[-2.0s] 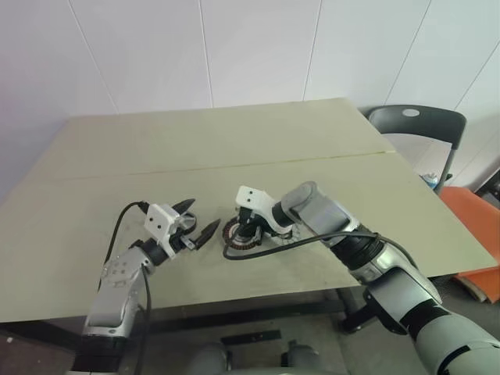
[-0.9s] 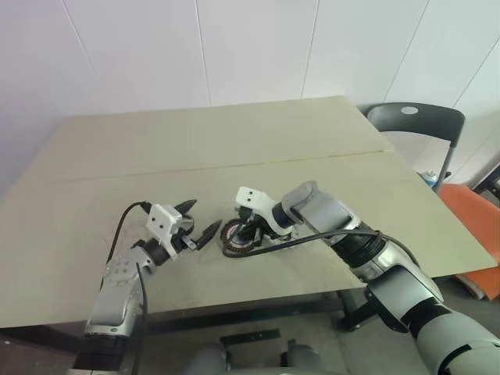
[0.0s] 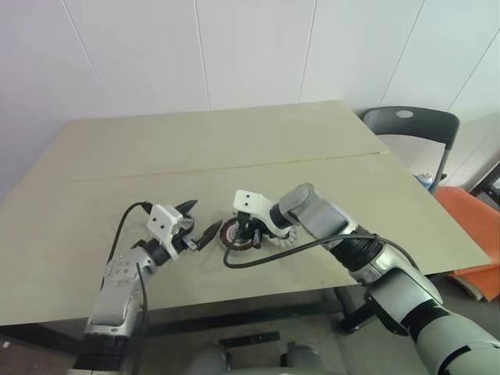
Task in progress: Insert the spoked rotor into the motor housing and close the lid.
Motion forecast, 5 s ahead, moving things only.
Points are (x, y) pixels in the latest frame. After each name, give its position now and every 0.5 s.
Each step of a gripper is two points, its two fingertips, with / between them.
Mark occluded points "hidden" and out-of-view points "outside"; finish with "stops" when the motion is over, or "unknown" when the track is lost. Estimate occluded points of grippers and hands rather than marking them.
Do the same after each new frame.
left gripper: (198, 200)/(223, 220) (198, 200)/(223, 220) (199, 201)/(224, 220) (199, 201)/(224, 221) (199, 202)/(224, 222) (198, 202)/(223, 222) (198, 202)/(223, 222) (168, 214)/(186, 227) (142, 241)/(143, 248) (155, 231)/(155, 238) (162, 221)/(162, 230)
right gripper: (237, 233)/(240, 236) (237, 233)/(240, 236) (234, 233)/(237, 236) (233, 232)/(236, 236) (232, 232)/(235, 236) (233, 233)/(236, 237) (224, 226)/(231, 238) (224, 208)/(227, 216) (232, 170)/(227, 180) (234, 147)/(228, 159) (234, 145)/(228, 157)

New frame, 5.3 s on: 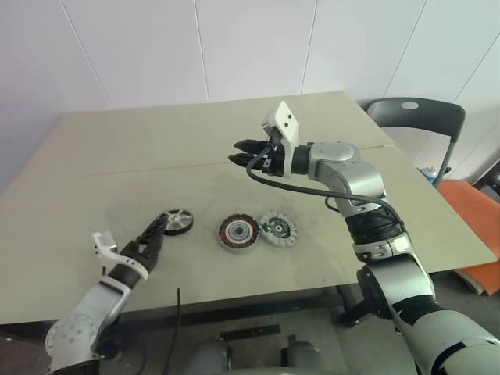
spoked rotor: (174, 222) (179, 221) (223, 214) (235, 216) (237, 220) (238, 223) (241, 224) (237, 225) (235, 226) stops
blue and white spray can: (428, 175) (426, 174) (423, 173) (423, 173) (423, 173) (423, 173) (423, 173) (417, 171) stops
left gripper: (166, 214)/(166, 225) (174, 220)/(173, 227) (217, 214)/(216, 220) (228, 215)/(227, 222) (230, 219)/(228, 226) (231, 221)/(230, 227) (234, 223)/(233, 230) (232, 225)/(230, 231) (230, 225)/(228, 231) stops
right gripper: (234, 145)/(228, 157) (238, 141)/(232, 153) (266, 182)/(262, 194) (272, 200)/(269, 212) (272, 209)/(269, 221) stops

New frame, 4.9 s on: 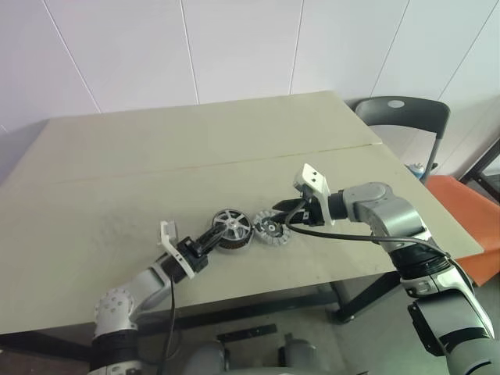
spoked rotor: (232, 227) (233, 228) (236, 233) (237, 237) stops
round gray motor lid: (272, 228) (272, 228) (275, 240) (278, 253) (278, 255) (278, 255) (278, 256) (278, 256) (279, 255) (279, 253) (280, 250)
blue and white spray can: (416, 171) (416, 171) (418, 174) (422, 176) (423, 176) (424, 176) (425, 176) (425, 177) stops
left gripper: (226, 224)/(224, 231) (227, 225)/(226, 232) (223, 218)/(220, 225) (215, 205)/(218, 210) (223, 211)/(230, 214) (239, 227)/(236, 232) (230, 214)/(227, 219) (225, 209)/(221, 215) (225, 215)/(222, 221) stops
right gripper: (272, 207)/(268, 219) (272, 207)/(268, 219) (271, 207)/(268, 218) (269, 206)/(266, 217) (266, 206)/(262, 217) (261, 205)/(258, 215) (250, 199)/(248, 206) (260, 226)/(258, 232) (283, 270)/(286, 278) (277, 264)/(289, 278) (276, 262)/(280, 269)

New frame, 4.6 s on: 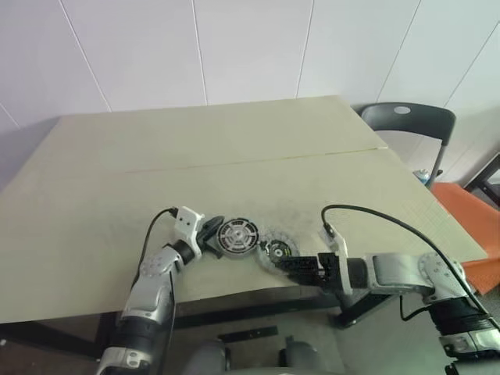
round gray motor lid: (278, 252) (280, 250) (282, 244) (280, 233) (279, 222) (274, 212) (267, 209) (258, 207) (249, 216) (240, 225) (235, 231)
left gripper: (223, 216)/(221, 223) (224, 218)/(221, 223) (225, 219)/(222, 224) (224, 218)/(222, 224) (224, 217)/(221, 224) (223, 217)/(220, 223) (222, 217)/(219, 223) (219, 216)/(216, 222) (211, 214)/(208, 220) (202, 212)/(200, 218) (190, 219)/(188, 224)
right gripper: (275, 262)/(287, 277) (277, 262)/(279, 267) (275, 250)/(278, 254) (276, 240)/(279, 243) (278, 230)/(280, 233) (275, 218)/(277, 222) (268, 210)/(270, 215) (259, 203)/(261, 209) (255, 201)/(252, 210) (251, 198)/(244, 210) (239, 198)/(230, 216)

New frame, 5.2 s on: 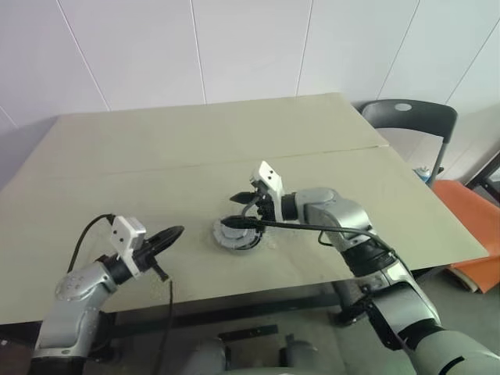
round gray motor lid: (235, 231) (234, 231) (234, 231) (232, 230) (241, 233) (244, 233) (246, 233) (247, 234) (251, 237) stops
motor housing with copper coils: (241, 236) (241, 236) (241, 236) (241, 237) (241, 237) (243, 237) (245, 237) (246, 238) (250, 241) stops
blue and white spray can: (422, 174) (421, 174) (420, 173) (442, 181) hidden hidden hidden hidden hidden hidden hidden
left gripper: (184, 227)/(181, 231) (183, 227)/(181, 231) (186, 227)/(184, 231) (196, 230)/(193, 235) (205, 232)/(202, 237) (205, 234)/(203, 238) (206, 234)/(204, 238) (207, 234)/(204, 238) (208, 233)/(205, 238) (208, 231)/(206, 236) (213, 230)/(211, 234)
right gripper: (229, 198)/(220, 221) (228, 213)/(220, 237) (230, 215)/(233, 240) (230, 213)/(224, 235) (238, 216)/(234, 238) (239, 216)/(236, 240) (241, 216)/(238, 240) (242, 217)/(239, 240) (246, 220)/(243, 243) stops

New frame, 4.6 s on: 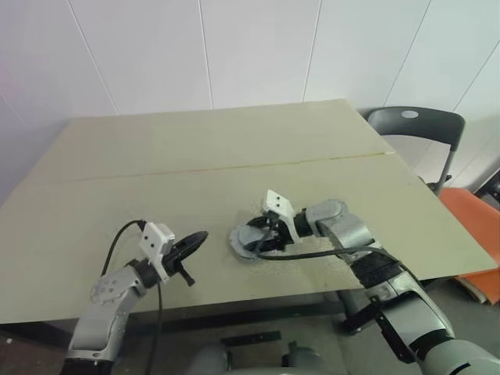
round gray motor lid: (251, 241) (251, 240) (252, 240) (252, 241) (252, 243) (252, 244) (252, 244) (247, 243) (240, 241) stops
motor housing with copper coils: (250, 244) (250, 243) (251, 243) (251, 244) (252, 246) (252, 246) (252, 246) (247, 245) (240, 244) stops
left gripper: (208, 231)/(206, 236) (214, 229)/(212, 234) (220, 227)/(218, 232) (245, 234)/(242, 238) (248, 232)/(245, 236) (244, 231)/(241, 235) stops
right gripper: (246, 223)/(243, 247) (246, 223)/(243, 247) (245, 223)/(243, 247) (246, 224)/(243, 249) (251, 226)/(248, 252) (263, 230)/(256, 250) (274, 239)/(267, 248) (257, 241)/(258, 244) (244, 231)/(251, 233) (247, 230)/(252, 233) (249, 232)/(253, 236)

